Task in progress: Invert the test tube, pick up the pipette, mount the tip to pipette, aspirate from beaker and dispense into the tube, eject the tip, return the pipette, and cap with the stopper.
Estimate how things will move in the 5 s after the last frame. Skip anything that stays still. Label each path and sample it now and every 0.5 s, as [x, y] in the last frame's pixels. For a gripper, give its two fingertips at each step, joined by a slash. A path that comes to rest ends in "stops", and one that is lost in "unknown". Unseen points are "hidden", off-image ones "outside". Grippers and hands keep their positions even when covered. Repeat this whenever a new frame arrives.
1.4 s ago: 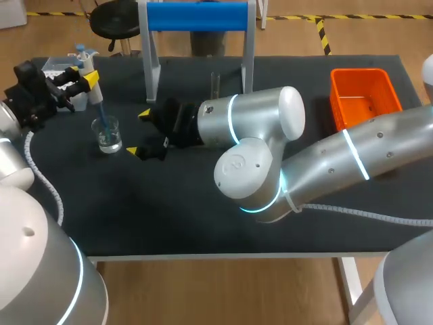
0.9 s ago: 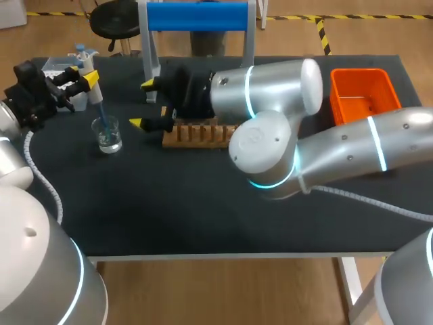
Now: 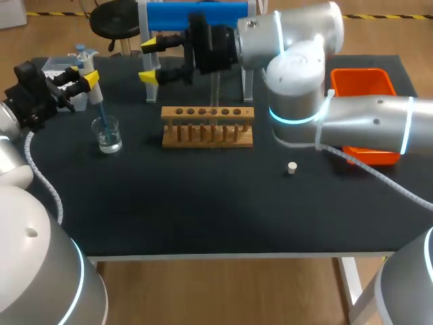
robot's right gripper: [137, 77]/[139, 52] [127, 54]/[126, 51] [110, 43]/[110, 43] [92, 39]/[92, 39] [79, 38]/[79, 38] [70, 40]/[70, 40] [68, 44]/[68, 44] [67, 44]/[67, 44] [68, 48]/[68, 48] [71, 56]/[71, 56] [69, 50]/[69, 50]

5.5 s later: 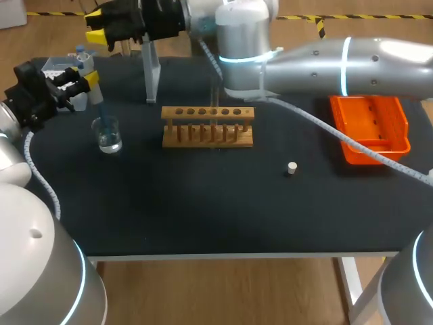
robot's right gripper: [85, 36]/[84, 23] [134, 43]/[133, 18] [188, 52]/[185, 28] [215, 67]/[210, 43] [216, 83]/[211, 61] [214, 98]/[209, 76] [207, 107]/[204, 84] [201, 107]/[201, 83] [199, 105]/[200, 80] stops

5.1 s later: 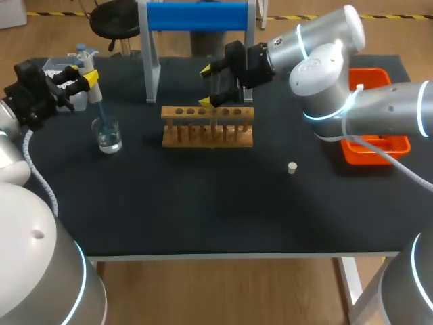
white and blue pipette with tip: [91, 83] [99, 57] [120, 29] [155, 9] [186, 3] [206, 1] [210, 0] [210, 0] [210, 0] [212, 0] [214, 1]
robot's left gripper: [90, 67]/[96, 72] [91, 41]/[97, 47] [118, 6]/[124, 12] outside outside outside outside outside outside outside outside

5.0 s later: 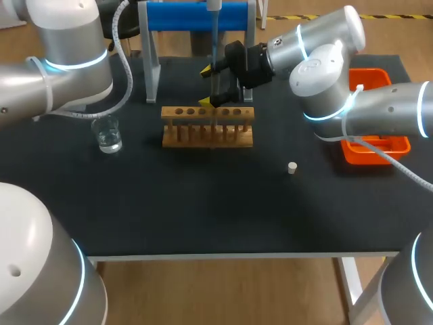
white and blue pipette with tip: [214, 1] [216, 5] [215, 8] [214, 8] [212, 8] [211, 7] [212, 7] [212, 11] [212, 10] [212, 12] [212, 14]

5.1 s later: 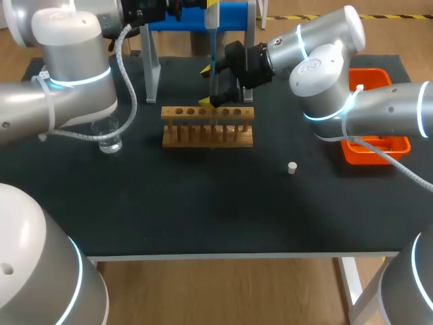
white and blue pipette with tip: [212, 14] [212, 17] [212, 19] [213, 21] [213, 23] [213, 25] [213, 27] [213, 29] stops
robot's left gripper: outside outside outside outside/[221, 2] outside/[222, 4] [219, 0]/[222, 6] [218, 3]/[221, 9] [219, 5]/[222, 11] stops

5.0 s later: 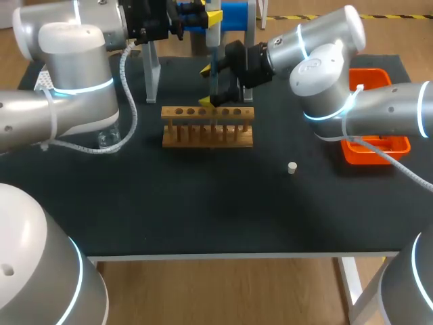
robot's right gripper: [198, 103]/[199, 77] [209, 98]/[210, 72] [224, 91]/[224, 66] [242, 67]/[244, 43] [255, 31]/[259, 6] outside outside outside outside outside outside

